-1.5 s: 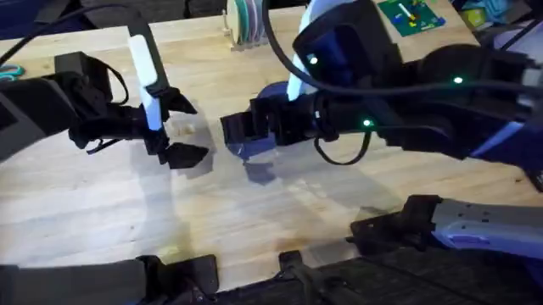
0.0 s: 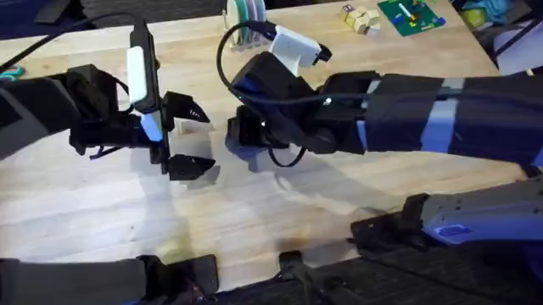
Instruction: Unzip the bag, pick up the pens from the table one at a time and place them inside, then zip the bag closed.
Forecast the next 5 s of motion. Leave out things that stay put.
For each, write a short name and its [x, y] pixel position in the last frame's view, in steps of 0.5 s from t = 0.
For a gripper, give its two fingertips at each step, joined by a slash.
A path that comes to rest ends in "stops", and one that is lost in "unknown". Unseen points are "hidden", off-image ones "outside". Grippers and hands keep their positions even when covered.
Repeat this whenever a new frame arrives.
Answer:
robot's left gripper: [209, 120]/[216, 157] [212, 117]/[219, 154] [224, 110]/[230, 149] [232, 104]/[238, 136] [239, 109]/[244, 139] [242, 119]/[243, 124] stops
robot's right gripper: [240, 133]/[240, 133] [236, 120]/[236, 120] [234, 110]/[235, 110] [235, 110]/[235, 110] [235, 110]/[235, 110] [235, 110]/[235, 110] [240, 107]/[240, 107] [268, 95]/[268, 95] [305, 79]/[305, 79] [326, 80]/[326, 80] [344, 90]/[344, 91]

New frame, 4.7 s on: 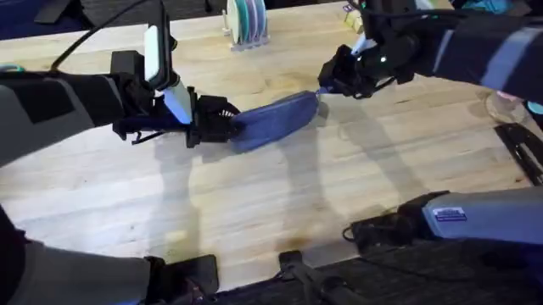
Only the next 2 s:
robot's left gripper: [245, 121]/[245, 121] [243, 122]/[243, 122] [243, 122]/[243, 122] [241, 104]/[247, 140] [236, 103]/[243, 138]
robot's right gripper: [328, 85]/[328, 85] [346, 74]/[355, 79] [335, 69]/[378, 67] [340, 74]/[384, 68] [340, 74]/[384, 68]

